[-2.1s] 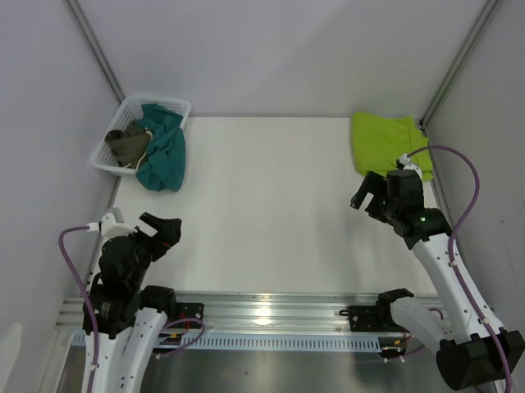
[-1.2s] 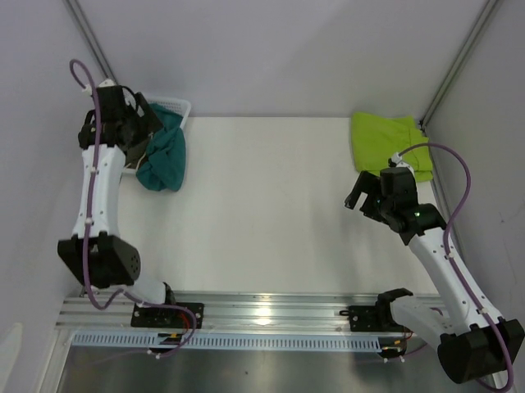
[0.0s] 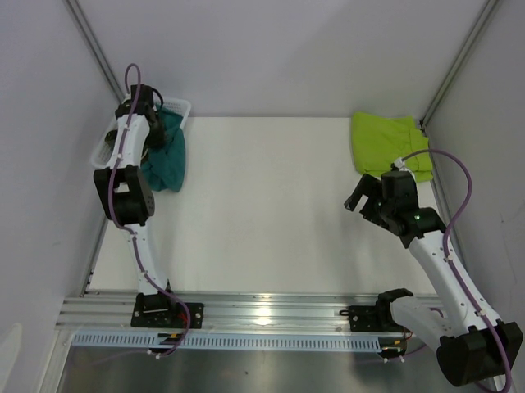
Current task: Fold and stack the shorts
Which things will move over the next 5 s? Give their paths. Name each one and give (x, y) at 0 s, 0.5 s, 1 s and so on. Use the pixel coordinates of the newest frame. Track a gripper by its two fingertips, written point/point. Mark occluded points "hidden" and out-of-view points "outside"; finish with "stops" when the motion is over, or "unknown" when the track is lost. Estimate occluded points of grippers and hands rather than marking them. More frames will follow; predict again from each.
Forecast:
teal shorts: (163, 151) (155, 117) (160, 93) (209, 123) (216, 172) (210, 225) (238, 212) (239, 208) stops
robot's left gripper: (160, 147)/(160, 147) (139, 110)/(139, 110) (123, 10)/(123, 10) (173, 49)/(173, 49) (182, 146)/(182, 146) (190, 167)/(190, 167) (214, 163)/(236, 148) (185, 225)/(209, 211) (198, 264)/(215, 246) (197, 251)/(211, 234) (203, 249)/(207, 245)
robot's right gripper: (347, 203)/(372, 216) (345, 204)/(370, 217) (342, 202)/(366, 215) (345, 189)/(369, 202) (344, 185)/(369, 198) (346, 184)/(370, 197) (333, 184)/(357, 193) (273, 221)/(297, 214) (262, 222)/(284, 214) stops

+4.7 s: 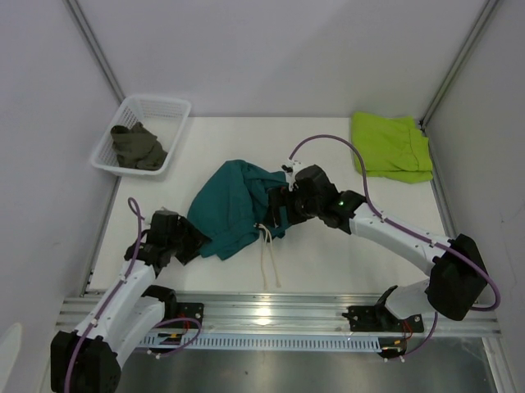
teal shorts: (239, 208) (236, 204) (234, 197) (234, 197) (234, 197) (232, 195) (256, 148) (251, 171) (249, 201) (253, 217) (250, 218)
robot's left gripper: (199, 252)/(209, 239) (205, 240)/(205, 240) (206, 191)/(206, 191) (206, 179)/(206, 179) (205, 181)/(205, 181) (203, 175)/(203, 175) (189, 125)/(189, 125) (158, 94)/(158, 94) (184, 161)/(184, 161) (197, 214)/(197, 214) (195, 251)/(195, 251)
robot's right gripper: (264, 221)/(287, 215) (259, 231)/(280, 221) (254, 234)/(273, 222) (267, 217)/(287, 212) (270, 208)/(285, 206) (276, 216)/(276, 216) (331, 143)/(331, 143) (346, 143)/(346, 143) (325, 210)/(338, 211) (299, 188)/(311, 190) (279, 184)/(292, 186)

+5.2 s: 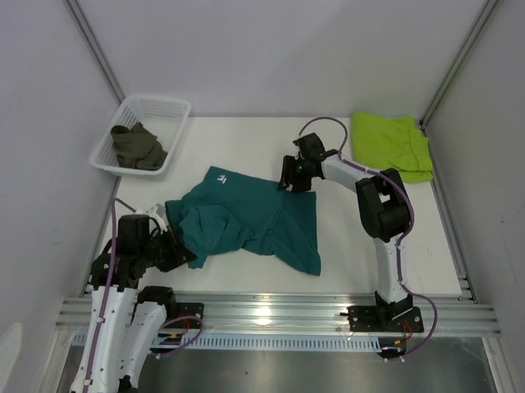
teal shorts: (249, 219) (249, 218) (267, 222) (267, 223) (267, 223) (267, 223) (269, 222) (274, 214) (267, 220) stops
robot's left gripper: (194, 257)/(194, 257) (194, 257)/(194, 257) (195, 259)/(195, 259) (195, 259)/(195, 259) (196, 259)/(196, 259) (197, 258)/(197, 258) (197, 257)/(197, 257) (191, 232)/(191, 232) (182, 219)/(182, 219) stops
robot's right gripper: (279, 189)/(291, 191) (288, 185)/(288, 185) (324, 218)/(326, 218) (302, 190)/(324, 191) (281, 174)/(297, 175) (281, 181)/(295, 181) (287, 183)/(287, 183) (320, 156)/(320, 156) (318, 210)/(318, 210) (312, 241)/(326, 241) (298, 239)/(320, 232)

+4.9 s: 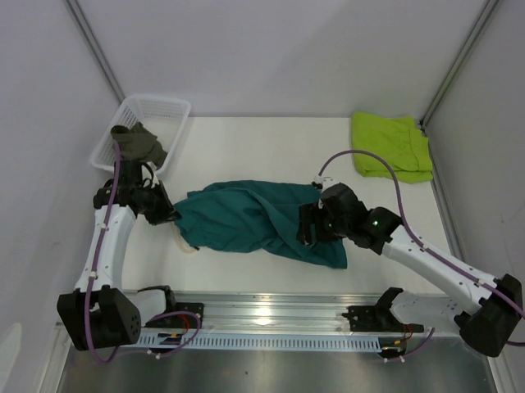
teal shorts: (264, 220) (264, 220) (264, 220) (264, 220) (263, 219) (256, 160) (247, 127) (250, 167) (271, 186) (252, 101) (252, 144)
robot's left gripper: (179, 217)/(179, 217) (179, 217)/(179, 217) (179, 216)/(179, 216) (179, 216)/(179, 216) (181, 212)/(181, 212) (170, 136)/(170, 136) (165, 99)/(165, 99) (158, 159)/(158, 159) (158, 146)/(158, 146) (170, 76)/(170, 76) (192, 165)/(192, 165)
robot's right gripper: (298, 236)/(321, 232) (297, 249)/(315, 234) (299, 256)/(309, 245) (299, 250)/(305, 243) (307, 220)/(307, 220) (327, 110)/(327, 110) (360, 71)/(360, 71) (398, 104)/(398, 104) (417, 71)/(417, 71) (367, 25)/(367, 25) (355, 127)/(355, 127)

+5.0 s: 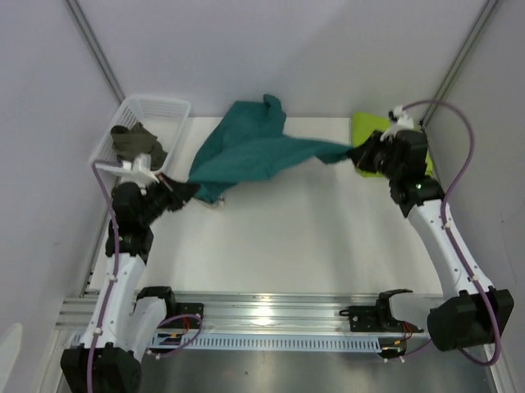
teal shorts: (252, 149) (277, 193) (279, 197) (287, 205) (292, 204) (297, 199) (292, 194) (287, 190) (283, 189) (283, 187) (285, 182)
robot's left gripper: (198, 184)/(198, 184) (225, 245)/(225, 245) (227, 256)/(227, 256) (227, 260)/(227, 260) (228, 253)/(228, 253) (229, 234)/(229, 234) (227, 239)/(227, 239) (221, 229)/(221, 229) (218, 229)/(218, 229) (218, 215)/(218, 215) (220, 212)/(220, 212)
robot's right gripper: (351, 151)/(351, 151) (383, 193)/(383, 193) (392, 193)/(392, 193) (402, 209)/(402, 209) (403, 205)/(403, 205) (393, 160)/(393, 160) (369, 132)/(369, 132) (344, 120)/(344, 120) (322, 117)/(322, 117) (321, 121)/(321, 121) (329, 110)/(329, 110)

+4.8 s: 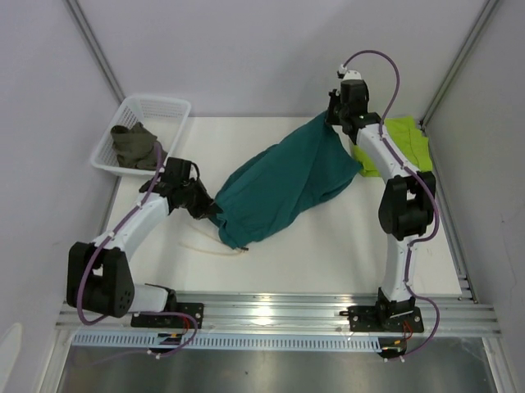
robot's left gripper: (221, 212)/(221, 212) (218, 210)/(218, 210) (211, 208)/(224, 199) (197, 196)/(220, 180) (200, 194)/(222, 181) (231, 175)/(239, 170) (236, 190)/(236, 190) (215, 205)/(215, 205) (212, 204)/(212, 204) (212, 166)/(217, 161) (201, 204)/(212, 193)
robot's right gripper: (330, 114)/(330, 114) (325, 115)/(325, 115) (322, 113)/(325, 114) (315, 107)/(333, 109) (310, 123)/(321, 127) (314, 121)/(316, 122) (308, 137)/(308, 137) (318, 138)/(318, 138) (322, 137)/(323, 137) (323, 116)/(332, 122) (281, 130)/(291, 132)

